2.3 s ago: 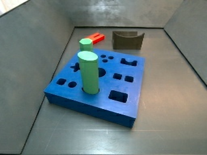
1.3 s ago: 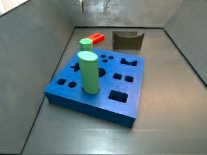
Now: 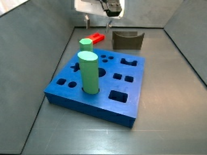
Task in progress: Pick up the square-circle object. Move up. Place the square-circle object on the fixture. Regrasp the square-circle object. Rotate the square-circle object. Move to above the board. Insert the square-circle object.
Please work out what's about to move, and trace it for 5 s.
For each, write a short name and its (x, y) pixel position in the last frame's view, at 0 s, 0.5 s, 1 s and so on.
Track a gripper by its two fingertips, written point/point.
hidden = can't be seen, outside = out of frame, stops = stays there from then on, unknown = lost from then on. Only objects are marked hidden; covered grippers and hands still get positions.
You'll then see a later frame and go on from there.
red two-pronged square-circle peg: (94, 39) (94, 39) (94, 39) (94, 39) (94, 39) (93, 38) (93, 38) (94, 37) (94, 31) (95, 23) (95, 16)
gripper: (106, 33)/(90, 30) (101, 39)/(85, 35) (98, 43)/(82, 39) (95, 45)/(80, 40) (95, 46)/(80, 41) (89, 44)/(83, 42) (90, 44)/(84, 42) (92, 43)/(85, 41) (92, 38)/(85, 36) (92, 31)/(85, 29) (92, 22)/(85, 21)

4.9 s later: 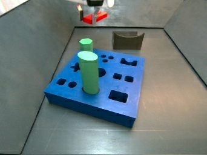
red two-pronged square-circle peg: (95, 17) (94, 9) (92, 0) (101, 0) (109, 1) (118, 1) (126, 2) (131, 3) (130, 12) (129, 24) (128, 32)
gripper: (92, 24)/(85, 22) (92, 14)/(84, 12) (91, 3)/(83, 2) (104, 3)/(93, 3) (116, 3)/(105, 4) (124, 4)/(112, 5) (132, 4)/(122, 5) (137, 4)/(127, 5) (136, 11)/(126, 11) (134, 29)/(125, 28) (135, 31)/(126, 30)

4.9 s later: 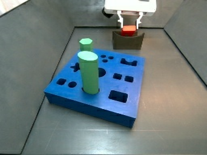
gripper: (135, 30)/(126, 30) (140, 31)/(121, 30) (144, 16)/(123, 16) (148, 3)/(124, 3) (149, 1)/outside (148, 2)/outside (146, 1)/outside outside outside outside outside

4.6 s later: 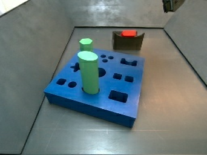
red two-pronged square-circle peg: (128, 36) (128, 36) (128, 36) (128, 36) (128, 36) (128, 36) (128, 36) (128, 36) (128, 36) (128, 36) (124, 28)
gripper: outside outside outside outside outside outside outside (138, 16)/(118, 15) (137, 27)/(117, 27) (136, 35)/(117, 35) (127, 29)/(119, 29)

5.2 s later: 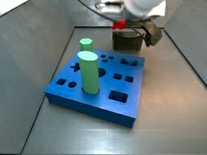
red two-pronged square-circle peg: (121, 23) (115, 10) (110, 1) hidden hidden (98, 0) (97, 0) (93, 0) (90, 0) stops
gripper: (125, 24)/(116, 24) (119, 10)/(110, 10) outside outside outside outside outside outside outside outside outside

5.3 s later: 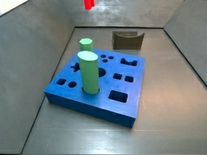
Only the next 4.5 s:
red two-pronged square-circle peg: (89, 0) (89, 0) (90, 0) (90, 0) (90, 0) (90, 10) (91, 18) (91, 26) (91, 33) (92, 35)
gripper: outside outside outside outside outside (86, 7)/(96, 7) (87, 19)/(96, 19) (87, 27)/(97, 27) (84, 32)/(101, 32) (82, 22)/(103, 22)

